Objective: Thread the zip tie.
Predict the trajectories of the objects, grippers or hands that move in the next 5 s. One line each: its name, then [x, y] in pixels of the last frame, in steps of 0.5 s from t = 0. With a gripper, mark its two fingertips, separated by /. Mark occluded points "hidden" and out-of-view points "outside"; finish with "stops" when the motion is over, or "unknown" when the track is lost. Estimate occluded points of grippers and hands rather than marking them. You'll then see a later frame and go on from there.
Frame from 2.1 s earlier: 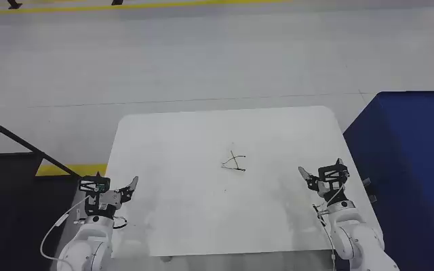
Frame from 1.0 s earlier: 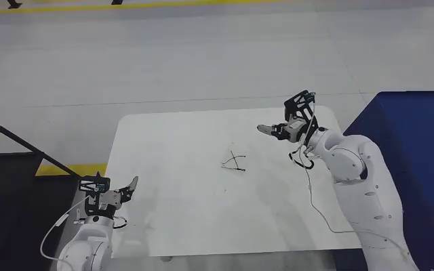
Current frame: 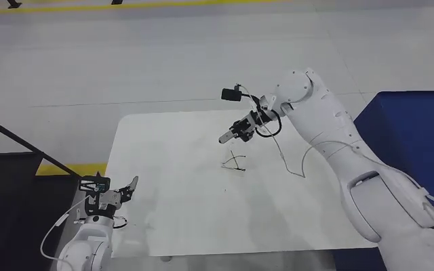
robot's right gripper: [220, 142]/[241, 137] [207, 157]/[240, 163] [207, 155]/[241, 162] [217, 148]/[254, 149] [232, 157]/[248, 156] [231, 163]/[243, 161] [233, 163]/[239, 162] [230, 154]/[231, 154] [233, 159]/[233, 159] [232, 165]/[238, 162] [231, 167]/[239, 165]

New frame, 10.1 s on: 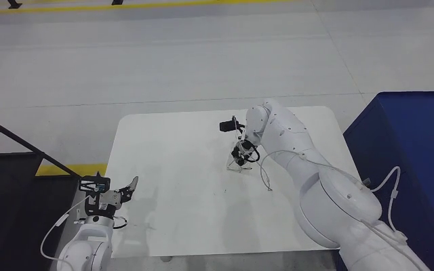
robot's right gripper: [235, 163]/[235, 163] [235, 159]/[235, 159] [238, 161]/[239, 161] [238, 165]/[238, 164] [239, 170]/[240, 166] [238, 169]/[238, 165] stops

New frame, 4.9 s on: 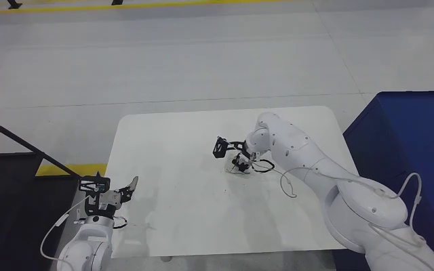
straight black zip tie: [236, 165] [237, 165] [237, 166] [237, 166] [237, 166] [243, 167] [240, 166] [233, 164] [223, 155] [225, 135] [225, 134]
robot's left gripper: [97, 172]/[141, 177] [97, 172]/[141, 177] [97, 172]/[141, 177] [97, 172]/[141, 177] [97, 172]/[141, 177] [97, 172]/[141, 177] [97, 172]/[141, 177] [97, 172]/[141, 177] [97, 172]/[141, 177] [97, 172]/[141, 177] [174, 185]/[196, 186]
robot's right gripper: [235, 174]/[237, 167] [237, 172]/[238, 165] [239, 175]/[239, 167] [239, 174]/[239, 167] [238, 171]/[238, 171] [241, 170]/[241, 169] [243, 169]/[243, 169] [234, 165]/[234, 165] [217, 156]/[217, 156] [223, 137]/[223, 137] [242, 120]/[242, 120]

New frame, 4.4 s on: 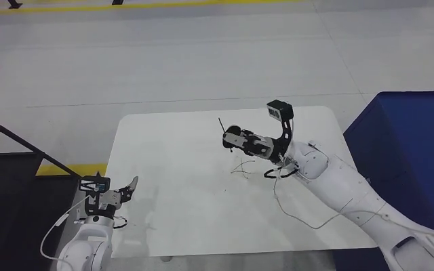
straight black zip tie: [225, 135] [225, 134] [225, 133] [223, 135] [214, 147] [211, 149] [210, 149] [215, 158] [222, 171] [229, 183] [236, 192]
robot's left gripper: [97, 172]/[141, 177] [164, 181]/[192, 185] [191, 188]/[207, 191] [208, 188]/[203, 180] [214, 172]/[215, 176] [216, 164]/[217, 165] [215, 161]/[215, 161] [212, 160]/[213, 160] [212, 165]/[212, 165] [222, 188]/[222, 188] [222, 200]/[222, 199]
robot's right gripper: [224, 136]/[223, 136] [242, 120]/[242, 120] [231, 130]/[230, 130] [223, 133]/[222, 133] [211, 148]/[211, 148] [208, 149]/[208, 149] [208, 148]/[207, 148] [211, 143]/[211, 143] [236, 129]/[228, 145] [245, 141]/[237, 165] [249, 171]/[245, 200]

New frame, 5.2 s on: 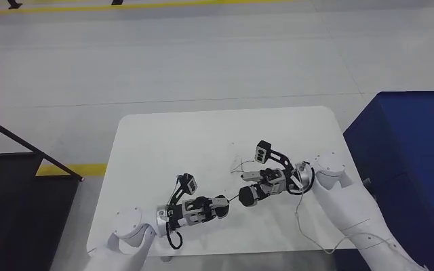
straight black zip tie: [239, 195] [239, 196] [239, 197] [240, 199] [241, 200] [250, 191] [251, 197] [249, 209] [248, 220] [248, 207] [250, 188]
robot's left gripper: [230, 201]/[230, 201] [233, 202]/[233, 202] [232, 201]/[232, 201] [233, 207]/[233, 206] [229, 212]/[225, 201] [210, 199]/[196, 169] stops
robot's right gripper: [244, 175]/[241, 200] [233, 189]/[233, 198] [233, 199]/[233, 202] [232, 203]/[233, 203] [233, 202]/[233, 203] [244, 190]/[244, 190] [231, 192]/[230, 192] [212, 220]/[211, 220] [264, 206]/[263, 204] [214, 248]/[213, 247] [243, 187]/[241, 187]

